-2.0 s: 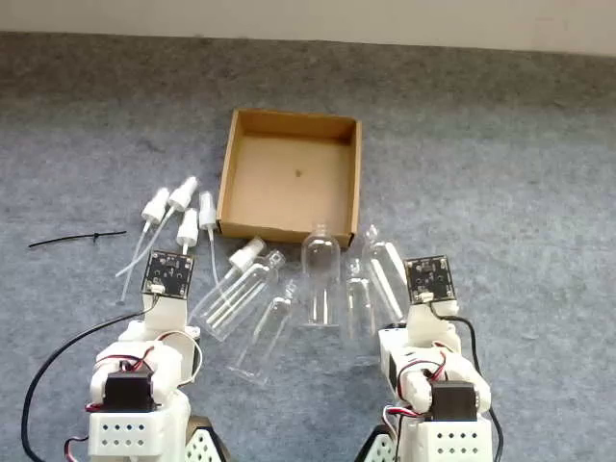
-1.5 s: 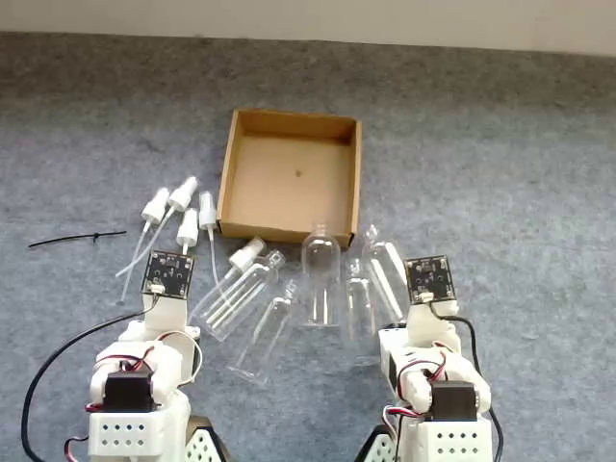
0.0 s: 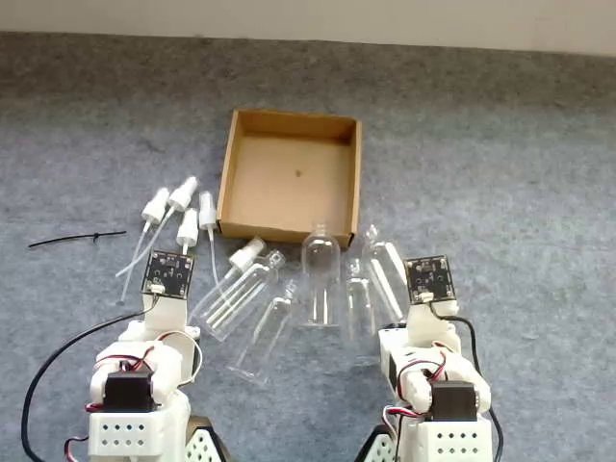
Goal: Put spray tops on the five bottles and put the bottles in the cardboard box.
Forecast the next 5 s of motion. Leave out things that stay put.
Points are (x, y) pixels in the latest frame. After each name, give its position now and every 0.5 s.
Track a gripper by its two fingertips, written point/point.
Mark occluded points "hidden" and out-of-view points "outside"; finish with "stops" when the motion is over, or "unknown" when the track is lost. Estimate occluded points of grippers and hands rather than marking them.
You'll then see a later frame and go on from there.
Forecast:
clear plastic bottle: (386, 275) (397, 264) (396, 261) (387, 265) (383, 270) (388, 274) (404, 269) (407, 267) (410, 266) stops
right gripper: (402, 319)/(411, 318) (411, 306)/(421, 305) (400, 289)/(412, 286) (375, 269)/(392, 262) (362, 262)/(385, 254) (368, 265)/(395, 257) (392, 259)/(423, 255) (386, 252)/(420, 247) (381, 245)/(417, 239) (382, 244)/(420, 239) (385, 252)/(426, 248)

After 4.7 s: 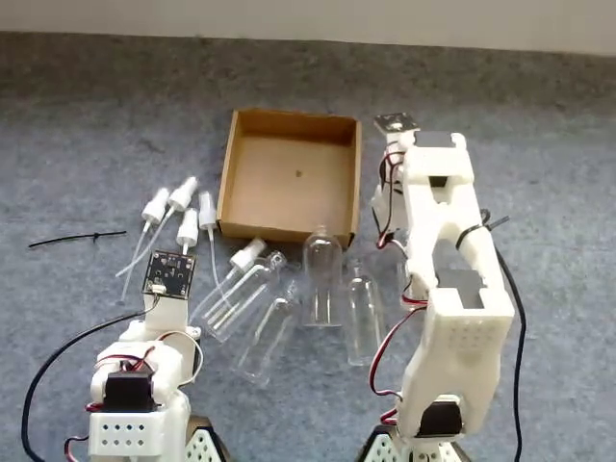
clear plastic bottle: (412, 265) (412, 265) (403, 272) (415, 244) (409, 249) (406, 267) (405, 273) (405, 273) (387, 269) (355, 262) (324, 254)
white spray top with tube: (144, 236) (144, 236) (144, 236) (142, 236) (142, 236) (142, 236) (141, 237) (141, 233) (146, 213) (152, 186) (157, 160)
white spray top with tube: (185, 253) (185, 253) (185, 253) (172, 246) (161, 242) (161, 242) (161, 242) (161, 242) hidden hidden hidden
left gripper: (171, 313)/(179, 313) (171, 313)/(179, 313) (171, 313)/(179, 313) (125, 296)/(149, 302) (98, 264)/(138, 278) (131, 210)/(166, 227) (136, 190)/(168, 206) (141, 193)/(161, 203) (152, 173)/(170, 180) (159, 136)/(186, 145) (166, 100)/(202, 109)
right gripper: (386, 248)/(424, 244) (385, 255)/(427, 250) (385, 263)/(420, 258) (393, 223)/(433, 219) (387, 232)/(429, 226) (387, 253)/(427, 248) (387, 262)/(426, 257) (387, 262)/(426, 257) (366, 257)/(407, 248) (331, 248)/(374, 233) (297, 240)/(341, 218)

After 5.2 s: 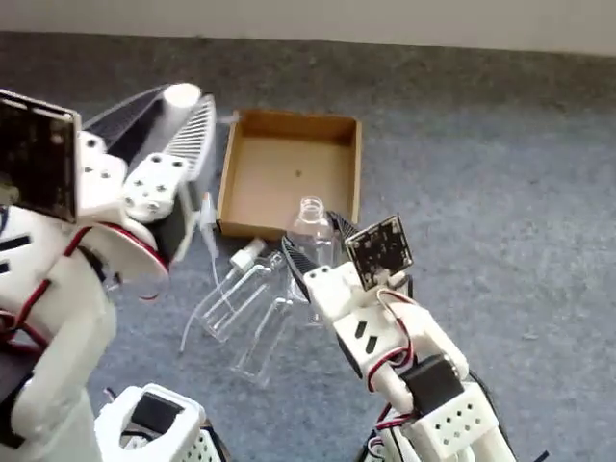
white spray top with tube: (160, 149) (244, 142) (329, 135) (327, 128) (325, 122) (333, 127) (337, 133) (335, 135) (333, 151) (329, 179) (326, 207)
left gripper: (169, 86)/(209, 95) (253, 80)/(290, 92) (336, 74)/(371, 89) (332, 67)/(366, 79) (327, 59)/(362, 70) (339, 64)/(373, 77) (342, 71)/(376, 85) (340, 71)/(373, 83) (331, 85)/(368, 96) (317, 112)/(359, 123) (303, 140)/(349, 150)

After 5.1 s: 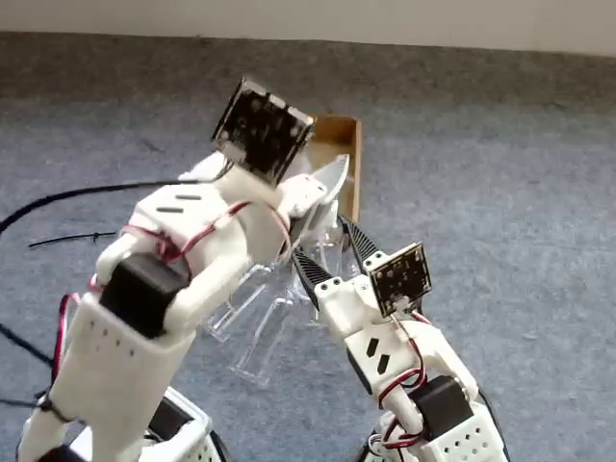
clear plastic bottle: (319, 258) (320, 259) (321, 258) (319, 257) (318, 254) (316, 252) (315, 255) (315, 258) (310, 239) (297, 194) (277, 169)
white spray top with tube: (325, 213) (326, 218) (326, 217) (325, 215) (323, 214) (321, 213) (319, 216) (317, 219) (311, 200) (297, 153) (277, 129)
left gripper: (300, 145)/(347, 155) (288, 154)/(328, 167) (239, 141)/(278, 150) (230, 125)/(270, 132) (260, 127)/(300, 135) (291, 130)/(331, 139) (305, 145)/(340, 156) (304, 166)/(333, 176) (257, 181)/(283, 189) (141, 207)/(162, 210) (125, 220)/(148, 223)
right gripper: (292, 245)/(340, 216) (291, 244)/(341, 216) (293, 240)/(343, 216) (294, 237)/(342, 214) (292, 236)/(339, 212) (291, 235)/(337, 210) (290, 240)/(336, 211) (290, 244)/(335, 213) (285, 225)/(331, 196) (270, 176)/(317, 153) (253, 150)/(295, 131)

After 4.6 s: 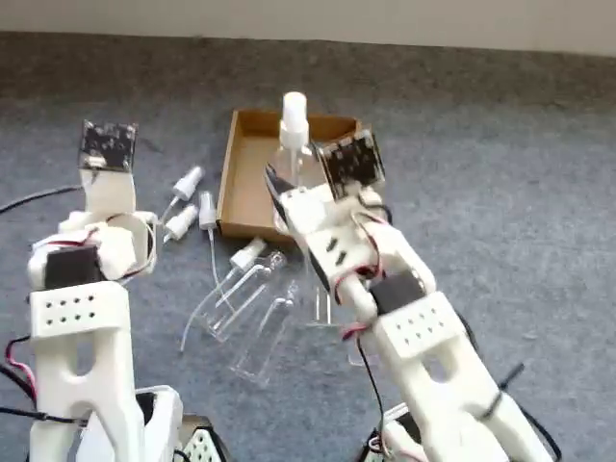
clear plastic bottle: (295, 185) (273, 166) (263, 142) (260, 148) (257, 176) (251, 183) (244, 188) (243, 193) (250, 166) (251, 126) (252, 113)
white spray top with tube: (295, 143) (272, 126) (262, 102) (257, 102) (253, 126) (248, 134) (243, 143) (243, 153) (253, 132) (254, 97) (254, 86)
left gripper: (117, 212)/(138, 214) (127, 223)/(151, 225) (143, 214)/(178, 217) (174, 189)/(223, 197) (189, 185)/(239, 198) (205, 188)/(253, 216) (212, 190)/(257, 225) (206, 187)/(250, 218) (198, 192)/(248, 210) (149, 193)/(203, 200) (125, 193)/(180, 195)
right gripper: (268, 167)/(314, 144) (249, 146)/(290, 128) (238, 120)/(281, 102) (229, 122)/(281, 101) (225, 151)/(278, 127) (221, 161)/(273, 136) (215, 169)/(266, 144) (214, 174)/(264, 150) (225, 149)/(272, 130) (229, 113)/(270, 97) (231, 101)/(269, 87)

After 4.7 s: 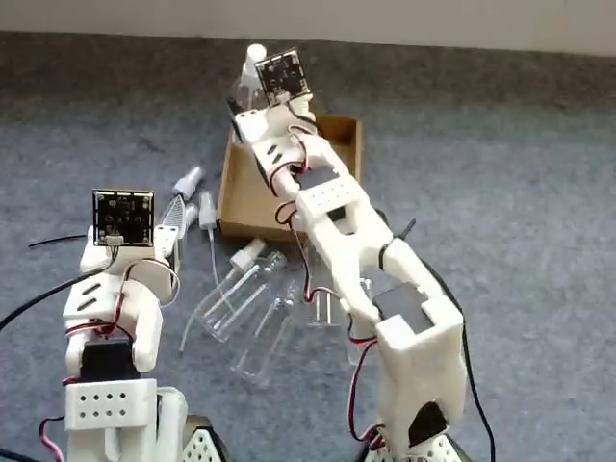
clear plastic bottle: (250, 112) (254, 115) (257, 117) (256, 120) (259, 120) (265, 117) (263, 118) (264, 121) hidden hidden (264, 123)
white spray top with tube: (253, 84) (255, 88) (256, 92) (255, 97) (258, 95) (264, 91) (261, 92) (262, 98) hidden (262, 98) (262, 98)
right gripper: (229, 99)/(269, 85) (232, 103)/(270, 88) (235, 106)/(271, 91) (233, 109)/(271, 94) (238, 111)/(275, 95) (246, 112)/(282, 95) (243, 114)/(296, 92) (238, 112)/(299, 89) (225, 64)/(295, 42) (241, 114)/(311, 91) (345, 243)/(396, 228)

